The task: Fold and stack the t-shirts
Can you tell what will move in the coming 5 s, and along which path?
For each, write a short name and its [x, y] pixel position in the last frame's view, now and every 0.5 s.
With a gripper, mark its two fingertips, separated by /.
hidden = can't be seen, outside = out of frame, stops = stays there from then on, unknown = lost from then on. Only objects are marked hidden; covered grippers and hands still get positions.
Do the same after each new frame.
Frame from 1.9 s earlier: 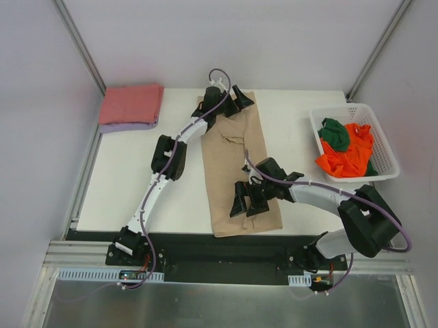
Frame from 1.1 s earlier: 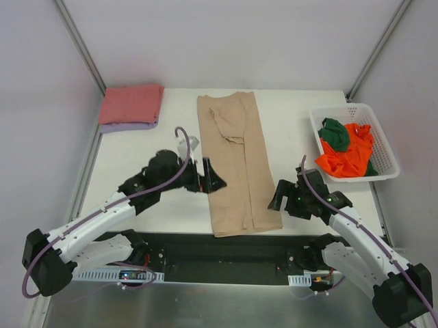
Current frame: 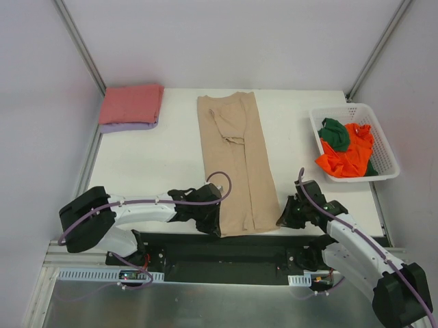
tan t-shirt: [237, 165] [236, 154] [234, 143] [234, 138] [233, 137] [233, 137] [233, 137] [231, 152] [227, 171] [225, 171] [224, 168]
robot's left gripper: [220, 234]/[221, 234] [218, 207]/[219, 207] [214, 157]/[215, 157] [208, 147]/[210, 146] [195, 155]/[214, 148] [200, 178]/[215, 174] [209, 177]/[210, 177] [207, 189]/[208, 189] [198, 194]/[199, 194] [190, 179]/[191, 179] [186, 159]/[187, 158]
robot's right gripper: [277, 224]/[278, 224] [271, 207]/[271, 207] [261, 154]/[261, 154] [262, 139]/[263, 139] [259, 142]/[278, 149] [261, 162]/[280, 170] [267, 168]/[273, 171] [270, 184]/[270, 184] [273, 194]/[273, 194] [266, 167]/[266, 167] [260, 143]/[260, 143]

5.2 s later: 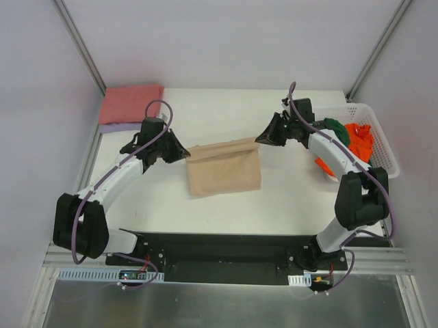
tan t-shirt: [224, 167] [224, 166] [223, 165] [223, 165] [222, 164] [223, 164] [223, 164] [223, 162] [213, 151] [200, 139] [161, 107]
robot's left gripper: [187, 153]/[188, 153] [189, 152]/[191, 151] [180, 149]/[197, 137] [199, 151]/[218, 143] [196, 146]/[213, 137] [177, 136]/[194, 126] [178, 165]/[197, 157] [194, 170]/[204, 166] [202, 166]/[203, 166] [175, 126]/[176, 126] [142, 90]/[143, 90]
robot's right gripper: [258, 140]/[258, 140] [253, 137]/[253, 138] [247, 129]/[264, 137] [228, 133]/[243, 140] [225, 132]/[240, 139] [241, 128]/[257, 134] [268, 163]/[288, 169] [274, 180]/[294, 186] [275, 188]/[296, 192] [279, 185]/[301, 188] [284, 181]/[307, 185]

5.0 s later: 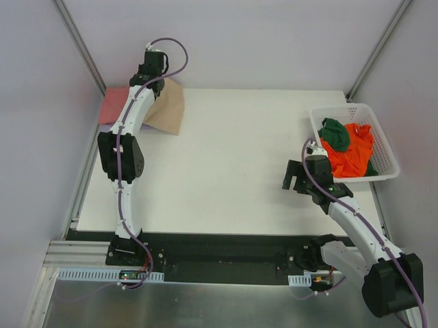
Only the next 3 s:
tan t-shirt: [159, 105] [152, 98] [151, 88] [150, 82] [138, 87] [131, 95] [129, 96]
robot's left gripper: [142, 88]/[143, 88] [139, 76]/[140, 76] [136, 68]/[137, 68] [132, 62]/[133, 62] [118, 68]/[119, 68] [107, 79]/[116, 80] [98, 82]/[122, 84]

